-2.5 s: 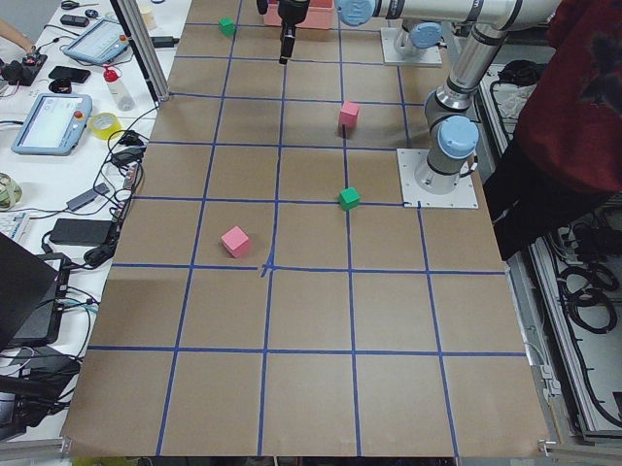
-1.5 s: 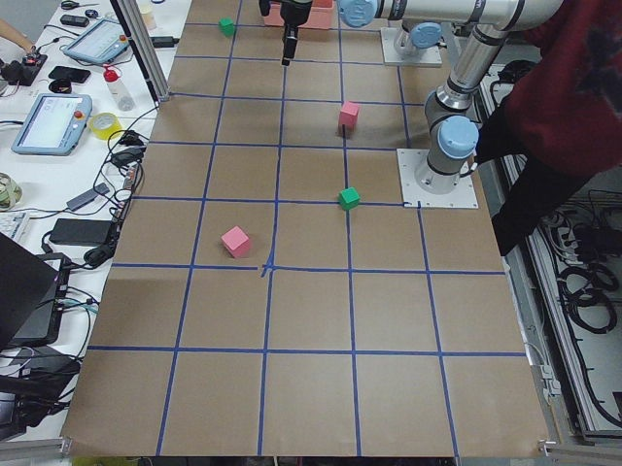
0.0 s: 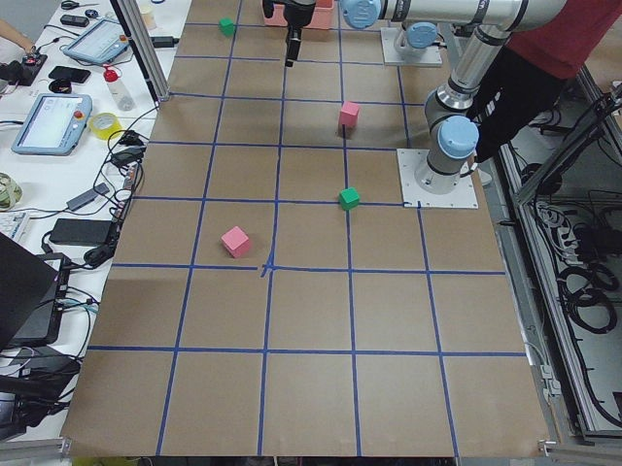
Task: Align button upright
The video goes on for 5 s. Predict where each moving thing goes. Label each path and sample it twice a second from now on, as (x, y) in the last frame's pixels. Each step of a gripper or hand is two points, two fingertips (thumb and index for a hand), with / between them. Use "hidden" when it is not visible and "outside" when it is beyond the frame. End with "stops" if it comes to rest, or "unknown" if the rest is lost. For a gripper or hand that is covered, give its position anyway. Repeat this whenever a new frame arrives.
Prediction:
hand on the right: outside outside outside outside outside outside outside outside (505, 81)/(512, 86) (511, 84)/(518, 88) (518, 87)/(524, 90)
robot's right gripper: outside outside outside outside (302, 8)/outside (304, 14)/(307, 3) (306, 15)/(308, 7) (306, 8)/(307, 6) outside outside (311, 9)/outside

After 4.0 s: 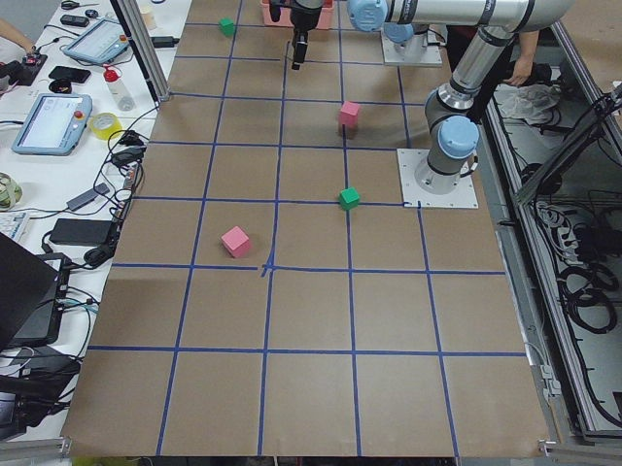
hand on the right: (504, 81)/(511, 85) (511, 83)/(517, 88) (517, 86)/(524, 90) (524, 89)/(530, 92) (519, 84)/(525, 87) (515, 87)/(521, 90) (511, 90)/(517, 95) (508, 93)/(514, 98) outside outside outside
robot's right gripper: outside outside (311, 8)/outside (313, 14)/(317, 5) (317, 16)/(320, 7) (318, 15)/(321, 5) (307, 7)/outside (300, 6)/outside (300, 8)/outside (302, 14)/(307, 5) (305, 17)/(308, 11)

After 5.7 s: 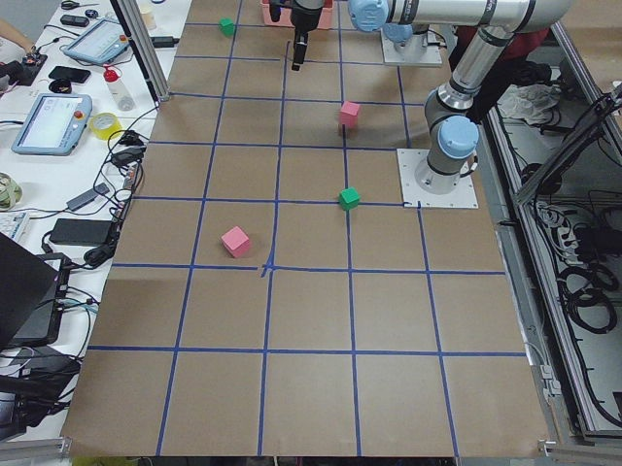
yellow and black push button: hidden hidden hidden hidden hidden hidden hidden (273, 30) (271, 44) (268, 60) (265, 70)
middle hand: outside outside outside outside outside outside outside outside outside (493, 162)/(497, 171) (499, 202)/(503, 211)
hand on the right: outside outside outside outside outside outside outside outside outside (596, 149)/(576, 162) (574, 225)/(564, 239)
robot's right gripper: (306, 10)/(307, 7) outside outside outside outside (286, 13)/(287, 9) (283, 26)/(284, 22) (280, 37)/(281, 33) (277, 54)/(278, 49) (275, 67)/(275, 63) (272, 79)/(273, 75)

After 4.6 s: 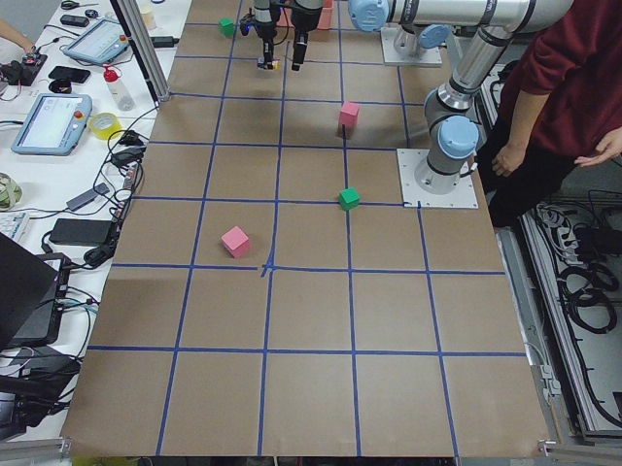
yellow and black push button: (267, 64) (264, 73) (261, 81) (259, 86) (259, 91) (259, 94) (261, 97) stops
middle hand: (493, 162)/(497, 171) (501, 218)/(506, 227) (509, 270)/(514, 279) outside outside outside outside outside outside outside outside
hand on the right: (596, 149)/(576, 162) (565, 256)/(560, 270) (537, 353)/(544, 368) outside outside outside outside outside outside outside outside
robot's right gripper: (274, 71)/(275, 67) (271, 82)/(271, 78) (269, 88)/(269, 83) (267, 92)/(268, 88) (267, 97)/(267, 93) (267, 100)/(268, 96) (269, 103)/(270, 99) (270, 104)/(270, 100) (270, 104)/(270, 100) (268, 103)/(269, 95) (268, 83)/(269, 70)

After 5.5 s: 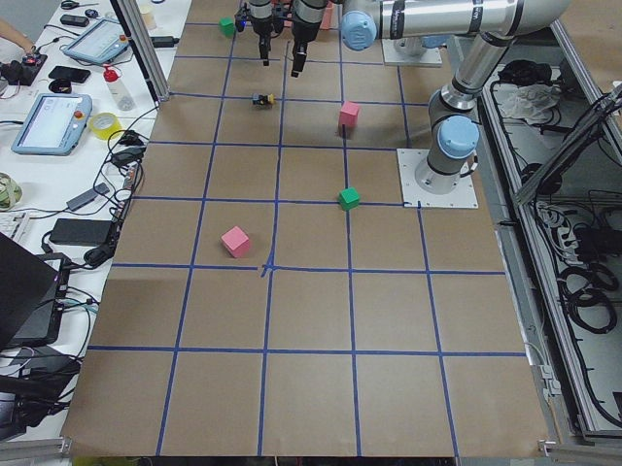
yellow and black push button: (263, 99) (263, 99) (263, 99) (263, 99) (263, 99) (263, 99) (263, 99) (262, 95) (260, 85) hidden hidden
robot's left gripper: (291, 78)/(292, 57) (279, 86)/(282, 67) (272, 95)/(276, 77) (270, 103)/(275, 87) (267, 105)/(271, 88) (265, 105)/(268, 90) (265, 105)/(267, 95) (266, 103)/(267, 96) (264, 89)/(265, 83) (272, 75)/(272, 68) (281, 69)/(277, 63)
robot's right gripper: (276, 41)/(279, 28) (298, 8)/outside (304, 1)/outside stops

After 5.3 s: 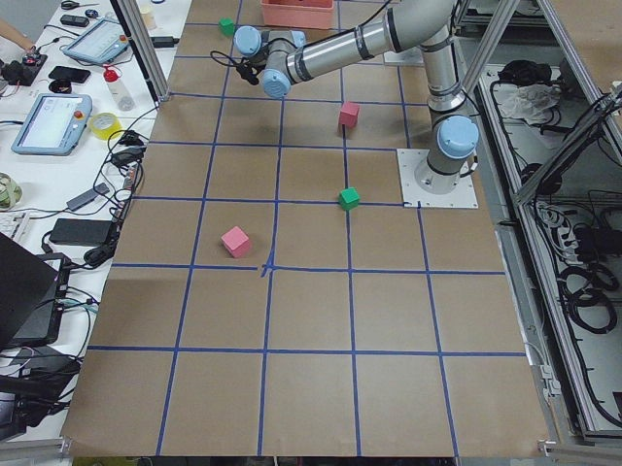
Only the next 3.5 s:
robot's left gripper: (277, 70)/(271, 64) (280, 78)/(273, 73) (286, 84)/(280, 80) (286, 89)/(280, 84) (289, 92)/(276, 83) (280, 85)/(263, 70) (285, 46)/(268, 26) (297, 41)/(292, 17)

